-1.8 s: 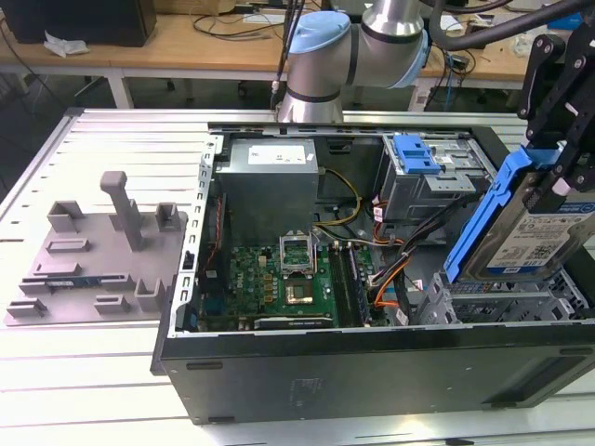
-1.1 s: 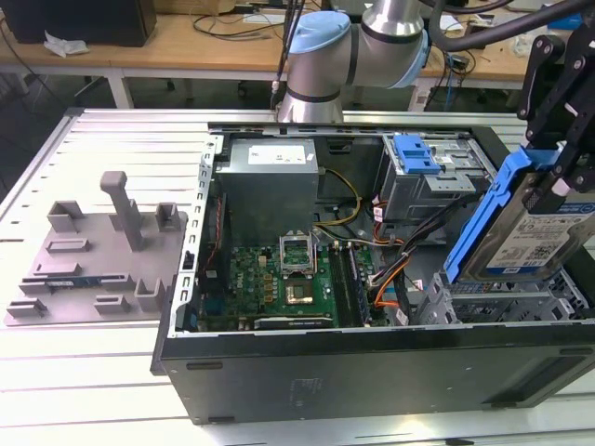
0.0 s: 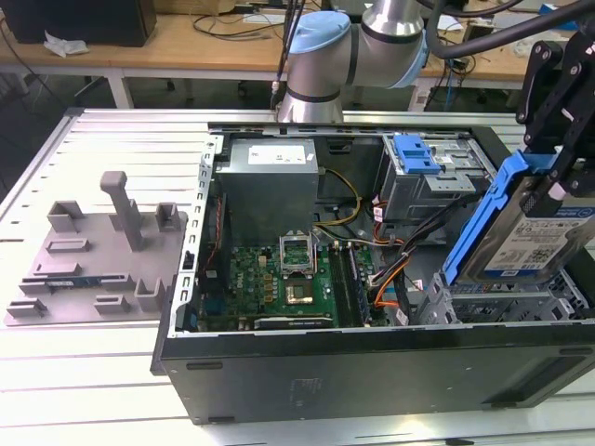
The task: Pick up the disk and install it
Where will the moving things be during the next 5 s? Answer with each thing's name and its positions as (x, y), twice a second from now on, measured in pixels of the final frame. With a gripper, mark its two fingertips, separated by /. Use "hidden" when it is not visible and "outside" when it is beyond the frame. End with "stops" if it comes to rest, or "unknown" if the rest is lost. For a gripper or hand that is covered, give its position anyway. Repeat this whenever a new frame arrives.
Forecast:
hard disk in blue caddy: (529, 224) (529, 225) (528, 227) (527, 229) (525, 233) (522, 238) (520, 242) (517, 245) (515, 249) (512, 253) (508, 257)
gripper: (524, 177)/(539, 199) (524, 178)/(539, 200) (523, 180)/(538, 202) (522, 182)/(536, 205) (519, 188)/(533, 210) (516, 192)/(529, 214) (513, 197)/(526, 219) (510, 201)/(523, 223) (508, 205)/(520, 227) (505, 209)/(518, 231) (503, 214)/(515, 236)

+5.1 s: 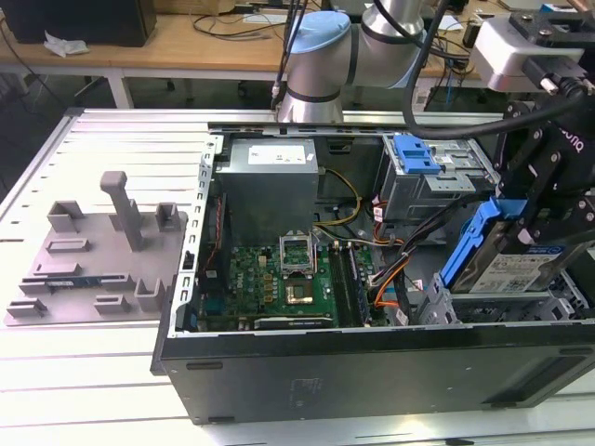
hard disk in blue caddy: (508, 257) (477, 308) stops
gripper: (502, 215)/(514, 237) (500, 210)/(517, 243) (500, 210)/(517, 243) (499, 210)/(517, 243) (499, 210)/(517, 243) (499, 210)/(517, 243) (499, 210)/(517, 243) (497, 207)/(515, 238) (487, 193)/(505, 219) (497, 199)/(518, 223) (509, 204)/(531, 226)

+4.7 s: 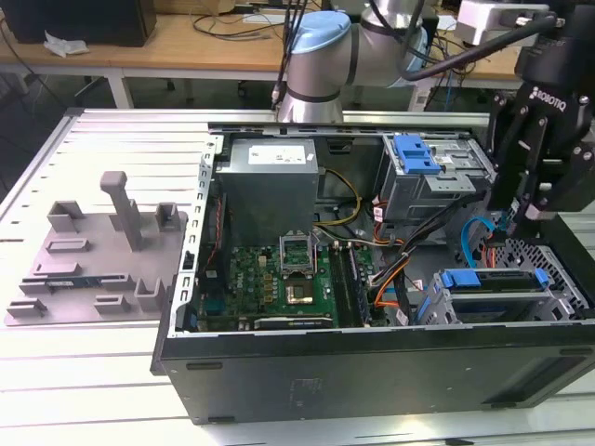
gripper: (502, 202)/(524, 225) (516, 204)/(539, 226) (540, 201)/(566, 222) (535, 188)/(560, 206) (531, 184)/(554, 201) (531, 187)/(552, 203) (527, 184)/(547, 198) (519, 182)/(537, 196) (513, 186)/(530, 199) (512, 190)/(526, 203) (518, 194)/(533, 206)

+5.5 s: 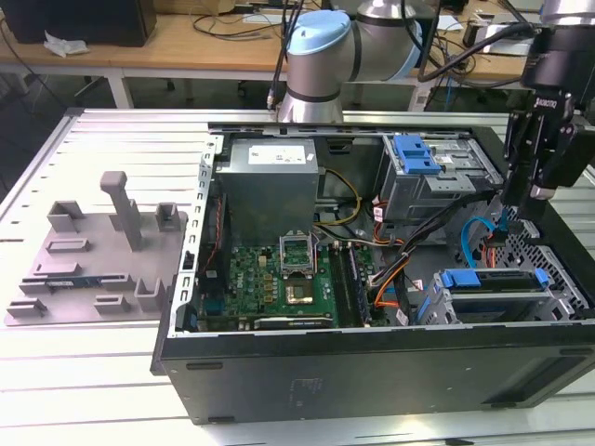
gripper: (515, 197)/(531, 209) (513, 202)/(528, 213) (514, 209)/(523, 216) (514, 210)/(523, 216) (513, 209)/(523, 216) (512, 211)/(522, 217) (511, 212)/(521, 219) (512, 214)/(519, 218) stops

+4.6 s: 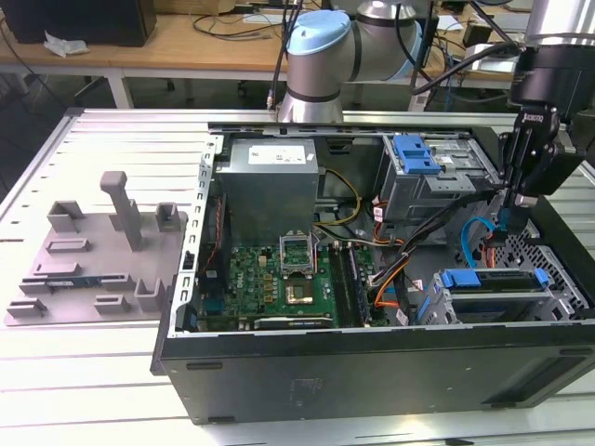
black power cable connector: (499, 237) (499, 237) (499, 237) (500, 237) (502, 236) (504, 236) (506, 235) (508, 234) (512, 240) (517, 244) (520, 247)
gripper: (513, 215)/(517, 218) (512, 214)/(516, 217) (512, 214)/(515, 216) (512, 214)/(515, 216) (512, 214)/(515, 216) (512, 214)/(515, 216) (516, 209)/(518, 211) (517, 213)/(519, 215) (520, 223)/(522, 225) (522, 230)/(525, 233) (522, 234)/(525, 237)

